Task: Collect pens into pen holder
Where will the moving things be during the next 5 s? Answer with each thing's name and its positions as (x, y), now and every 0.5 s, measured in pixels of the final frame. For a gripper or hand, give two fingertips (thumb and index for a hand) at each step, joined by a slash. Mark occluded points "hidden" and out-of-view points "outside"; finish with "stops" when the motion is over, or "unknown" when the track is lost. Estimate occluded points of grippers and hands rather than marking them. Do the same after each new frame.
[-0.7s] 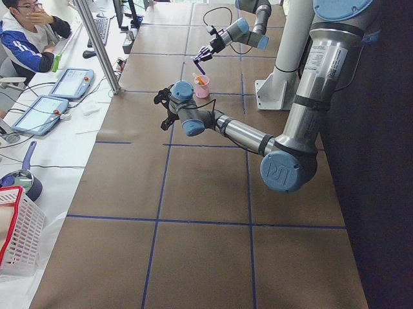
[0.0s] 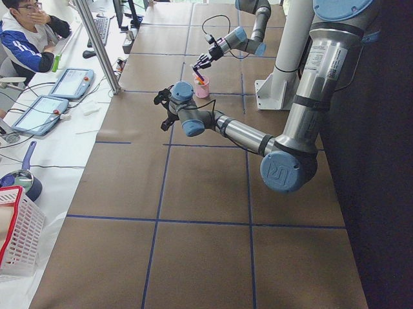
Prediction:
purple pen: (199, 75) (200, 78) (200, 82) stops
robot's left gripper: (166, 130)/(178, 118) (166, 130)/(178, 118) (166, 130)/(178, 118) (160, 135)/(172, 124) (150, 150)/(162, 136) (146, 176)/(155, 158) (157, 214)/(163, 192) (172, 223)/(176, 200) (179, 229)/(182, 205) (178, 229)/(180, 205) (181, 232)/(183, 207)
robot's right gripper: (193, 71)/(192, 70) (194, 74)/(193, 72) (199, 70)/(194, 64) (196, 59)/(192, 54) (186, 41)/(185, 33) (182, 20)/(182, 13) (185, 7)/(186, 1) (196, 1)/outside (203, 1)/outside (204, 0)/outside outside

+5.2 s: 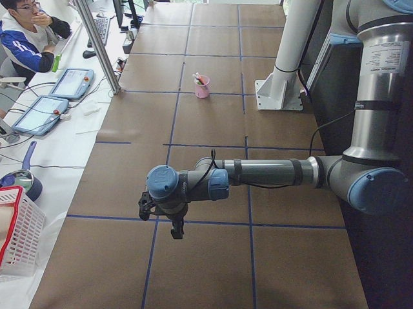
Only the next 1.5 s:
human hand on the right: (40, 12)/(32, 17) (53, 33)/(55, 39) (60, 40)/(65, 44) (62, 39)/(67, 43)

